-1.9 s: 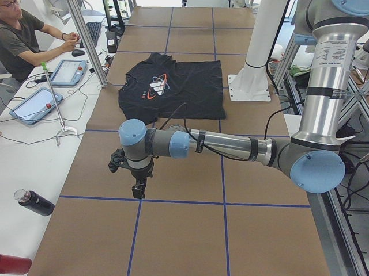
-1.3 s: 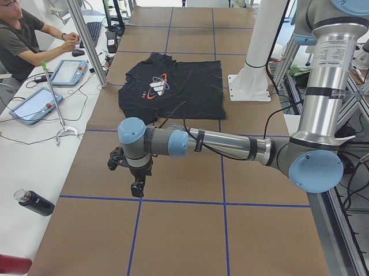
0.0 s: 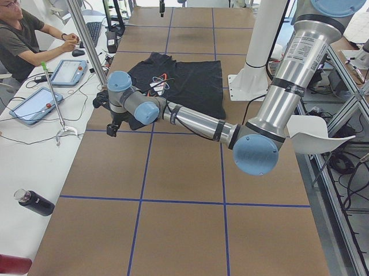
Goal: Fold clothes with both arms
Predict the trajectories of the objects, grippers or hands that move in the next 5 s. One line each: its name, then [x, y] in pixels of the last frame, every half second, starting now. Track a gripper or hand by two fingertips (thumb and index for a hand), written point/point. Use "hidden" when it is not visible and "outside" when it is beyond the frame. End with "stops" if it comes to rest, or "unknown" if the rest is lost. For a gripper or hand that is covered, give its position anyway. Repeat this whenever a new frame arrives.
hand on the right: [74, 39]/[78, 40] [74, 39]/[78, 40] [74, 39]/[78, 40] [74, 39]/[78, 40] [74, 39]/[78, 40] [74, 39]/[78, 40] [74, 39]/[78, 40] [59, 26]/[62, 24] [41, 12]/[44, 7] [33, 8]/[33, 3] [29, 8]/[28, 2]
robot's left gripper: [115, 135]/[126, 122] [119, 127]/[127, 113] [118, 123]/[126, 109] [117, 123]/[125, 109] [115, 126]/[123, 111] stops
robot's right gripper: [164, 16]/[163, 12] [157, 27]/[156, 23] [152, 40]/[152, 36] [154, 47]/[154, 43] [155, 50]/[155, 46] [155, 53]/[155, 49] [156, 55]/[155, 50] [154, 55]/[154, 52] [152, 53]/[152, 53] [151, 52]/[151, 52] [153, 63]/[153, 63]

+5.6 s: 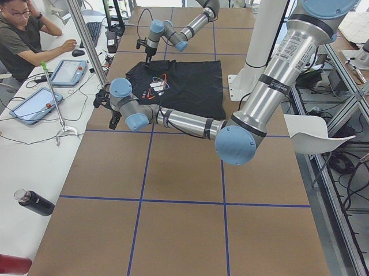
hand on the right: [29, 10]/[27, 3] [28, 10]/[27, 3] [30, 6]/[31, 1] [57, 25]/[60, 23] [72, 38]/[76, 38] stops
robot's left gripper: [115, 126]/[122, 111] [116, 121]/[122, 107] [122, 125]/[127, 113] [128, 127]/[132, 118] [131, 128]/[134, 121] [132, 129]/[135, 122] [133, 127]/[134, 125] [134, 119]/[134, 119] [138, 102]/[138, 102] [137, 86]/[137, 86] [140, 84]/[140, 83]
robot's right gripper: [147, 68]/[147, 68] [146, 69]/[147, 66] [146, 68]/[149, 63] [146, 65]/[150, 60] [152, 60]/[155, 55] [153, 59]/[156, 55] [153, 59]/[156, 54] stops

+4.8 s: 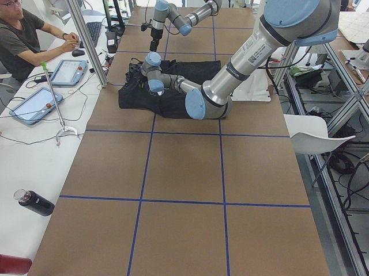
robot's left gripper: [140, 84]/[140, 84] [141, 84]/[142, 77] [156, 89]/[157, 75] [168, 94]/[169, 79] [174, 92]/[175, 77] [178, 96]/[180, 81] [182, 102]/[185, 87] [183, 103]/[185, 88] stops
robot's right gripper: [153, 56]/[156, 52] [154, 55]/[157, 51] [169, 45]/[172, 42] [185, 40]/[188, 37] [200, 46]/[202, 44] [208, 51]/[209, 49] [216, 54]/[217, 52] [220, 59]/[221, 57] [220, 62]/[221, 60] stops

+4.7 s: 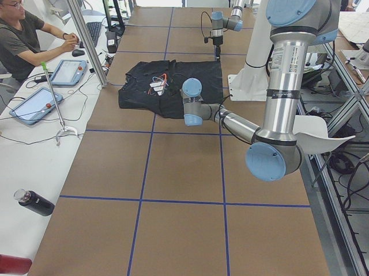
robot's left gripper: [184, 105]/[186, 90] [183, 105]/[186, 90] [183, 105]/[186, 90] [184, 105]/[186, 90] [185, 106]/[187, 91] [200, 108]/[200, 93] [214, 111]/[212, 97] [221, 113]/[219, 99] [222, 116]/[220, 102] [224, 117]/[222, 104] [224, 118]/[222, 104]

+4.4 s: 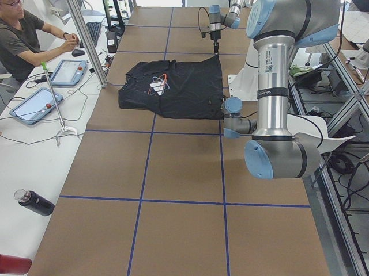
black printed T-shirt: [175, 88] [175, 88] [175, 88] [175, 88] [175, 88] [177, 87] [179, 87] [189, 85] [197, 84] [204, 84] [204, 84]
hand on the left: [74, 40]/[77, 41] [74, 40]/[77, 41] [74, 40]/[78, 41] [74, 40]/[78, 41] [74, 39]/[78, 40] [74, 39]/[77, 40] [73, 39]/[76, 40] [76, 45]/[81, 49] [77, 48]/[83, 52] stops
robot's left gripper: [224, 117]/[221, 104] [224, 118]/[222, 104] [224, 117]/[222, 105] [224, 115]/[222, 106] [223, 111]/[223, 109] [223, 110]/[223, 110] [230, 105]/[230, 105] [239, 96]/[239, 95] [248, 88]/[248, 88] [256, 83]/[256, 83] [255, 80]/[255, 80]
robot's right gripper: [218, 58]/[218, 58] [218, 57]/[218, 57] [217, 56]/[217, 56] [217, 56]/[217, 56] [216, 56]/[217, 56] [216, 55]/[216, 55] [217, 51]/[217, 51] [225, 43]/[225, 43] [230, 37]/[230, 37] [232, 34]/[232, 34] [230, 33]/[230, 33]

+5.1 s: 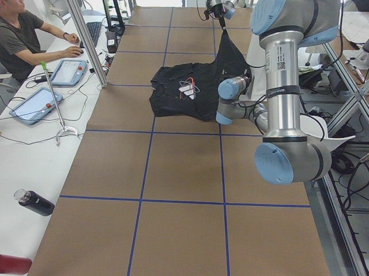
black printed T-shirt: [204, 84] [198, 85] [192, 86] [185, 87] [184, 87] [183, 87] [182, 87] [181, 87] stops
robot's left gripper: [251, 79]/[251, 79] [229, 77]/[229, 77] [201, 81]/[201, 81] [188, 92]/[188, 92] [180, 99]/[180, 99] [170, 103]/[170, 102] [164, 109]/[164, 109] [160, 110]/[160, 110] [156, 110]/[156, 110] stops
robot's right gripper: [227, 33]/[227, 33] [215, 34]/[215, 34] [204, 35]/[204, 36] [189, 41]/[189, 41] [180, 43]/[180, 43] [174, 46]/[174, 46] [169, 50]/[169, 50] [166, 52]/[167, 52] stops

